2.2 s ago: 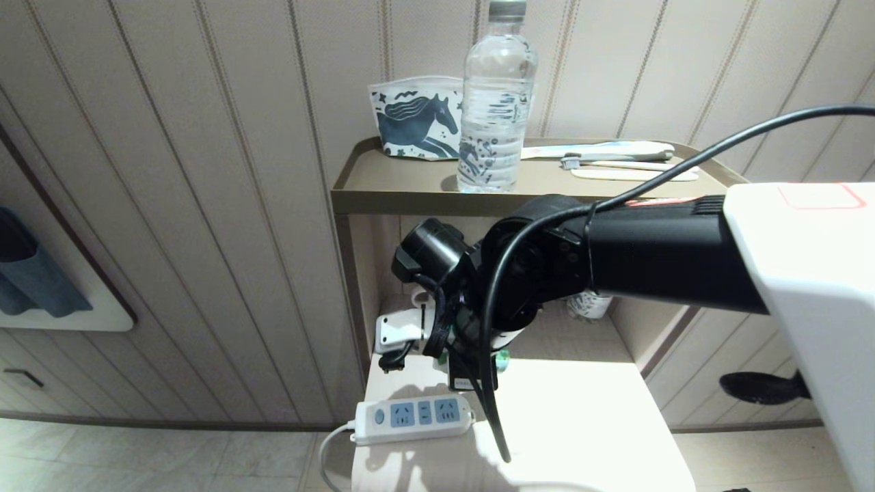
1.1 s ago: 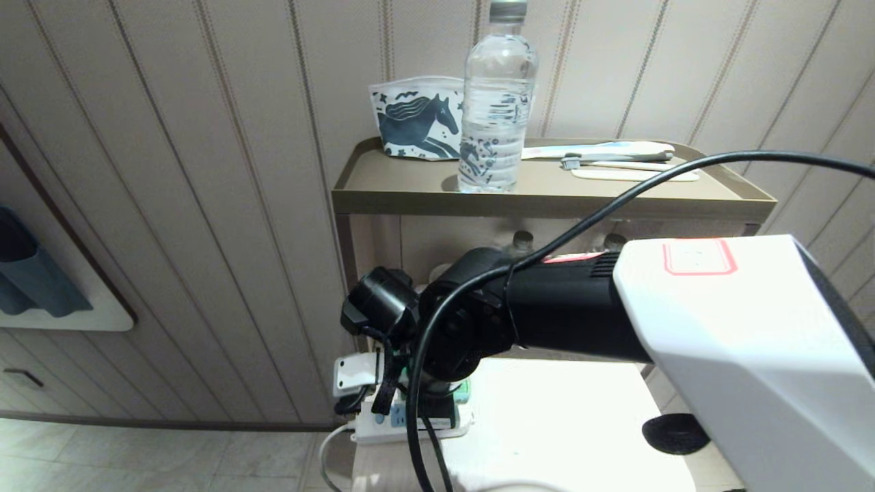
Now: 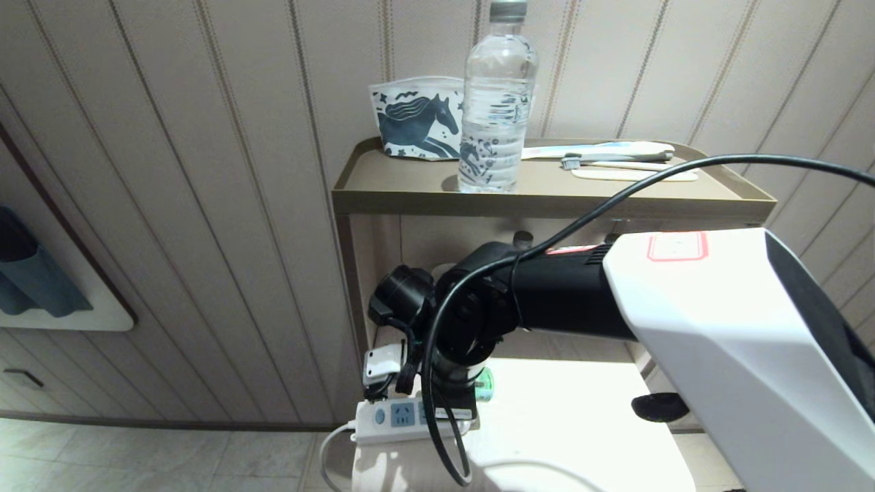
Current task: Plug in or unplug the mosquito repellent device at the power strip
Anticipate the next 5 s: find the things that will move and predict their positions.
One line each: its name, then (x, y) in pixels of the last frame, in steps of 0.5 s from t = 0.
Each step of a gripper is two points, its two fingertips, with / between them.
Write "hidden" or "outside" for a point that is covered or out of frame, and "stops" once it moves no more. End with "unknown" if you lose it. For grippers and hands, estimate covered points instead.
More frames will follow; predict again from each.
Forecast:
green mosquito repellent device: (458, 384) (462, 380) (470, 375) (491, 383) (512, 402) (492, 411) (474, 412) (473, 406) (467, 406) (453, 417) (447, 417)
robot's right gripper: (446, 416)/(444, 375) (452, 408)/(450, 368) (454, 403)/(452, 363) (487, 422)/(478, 377) (505, 438)/(493, 390) (488, 461)/(478, 414) (465, 448)/(460, 404) (478, 427)/(470, 385) (458, 438)/(448, 395) (445, 448)/(435, 405) (445, 448)/(435, 406)

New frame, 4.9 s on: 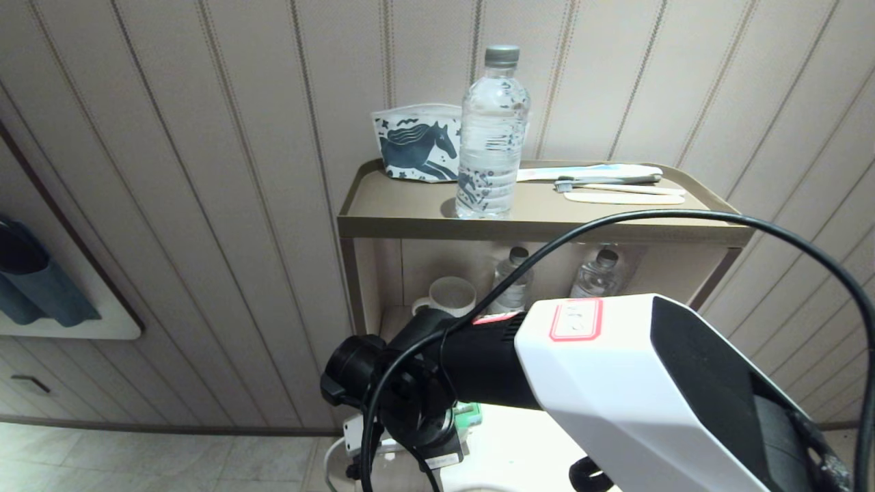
green mosquito repellent device: (447, 417) (448, 418) (448, 415) (447, 413) (446, 410) (435, 407) (436, 403) (445, 402) (457, 402) (446, 394) (437, 406)
robot's right gripper: (444, 447)/(434, 405) (447, 449)/(437, 408) (443, 446)/(433, 406) (445, 442)/(436, 401) (443, 437)/(435, 396) (431, 430)/(424, 391) (434, 427)/(428, 389) (449, 431)/(442, 392) (460, 434)/(452, 395) (444, 422)/(438, 383) (436, 433)/(429, 394)

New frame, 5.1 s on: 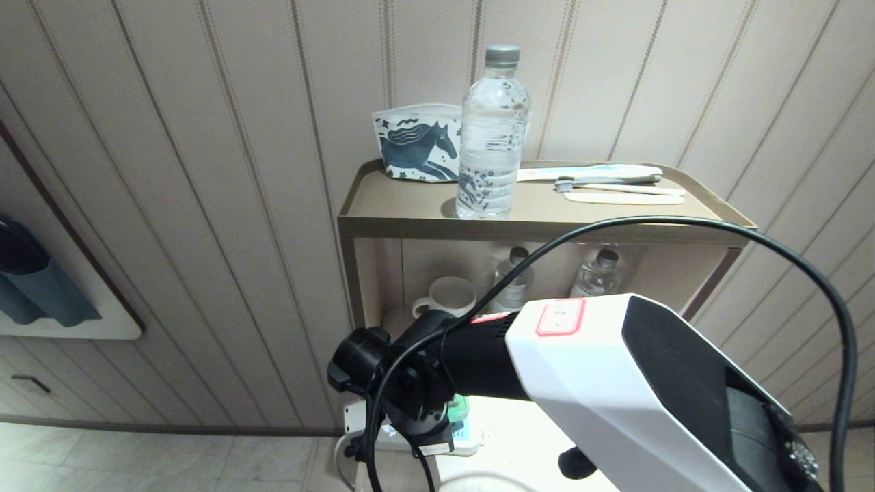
green mosquito repellent device: (435, 409) (443, 410) (469, 415) (472, 407) (476, 403) (478, 407) (481, 410) (480, 428) hidden hidden hidden
robot's right gripper: (435, 437)/(429, 397) (447, 443)/(439, 403) (474, 449)/(463, 407) (482, 433)/(473, 391) (474, 442)/(461, 398) (475, 444)/(461, 402) (490, 436)/(473, 395) (493, 456)/(473, 413) (485, 461)/(469, 416) (500, 491)/(488, 441) outside/(485, 448)

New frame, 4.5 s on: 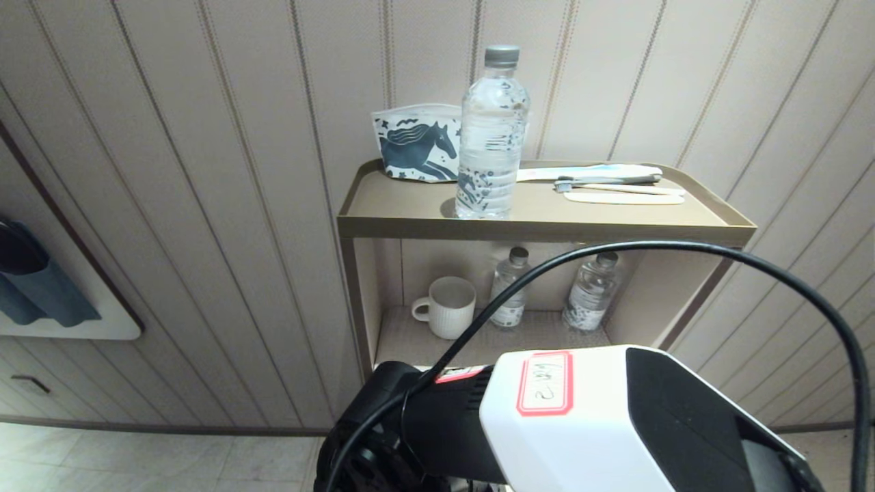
green mosquito repellent device: hidden hidden hidden (472, 464) (480, 454) (480, 451) (472, 438) (472, 433) stops
robot's right gripper: outside/(488, 442) outside/(485, 447) outside/(479, 443) (482, 480)/(477, 432) (484, 481)/(480, 434) (483, 480)/(479, 433) (471, 463)/(469, 419) (473, 458)/(471, 414) stops

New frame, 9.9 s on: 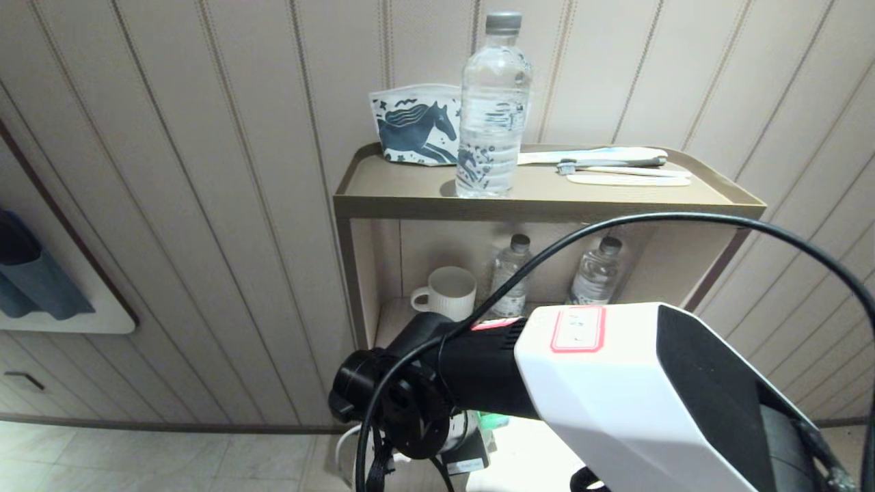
green mosquito repellent device: (473, 422) (466, 425) (457, 427) (436, 423) (440, 414) (448, 408) (454, 402) (461, 394) (466, 394) (470, 402) (472, 408)
white power strip: (433, 437) (432, 436) (430, 434) (426, 427) (436, 422) (442, 421) (444, 418) (447, 411) (450, 412) (455, 420) (458, 428)
robot's right gripper: (474, 454)/(463, 411) (473, 454)/(462, 412) (468, 460)/(455, 418) (456, 461)/(446, 419) (452, 460)/(444, 419) (445, 449)/(441, 407) (437, 434)/(440, 393) (437, 419)/(445, 379) (442, 415)/(452, 376) (444, 430)/(457, 392) (440, 438)/(457, 401)

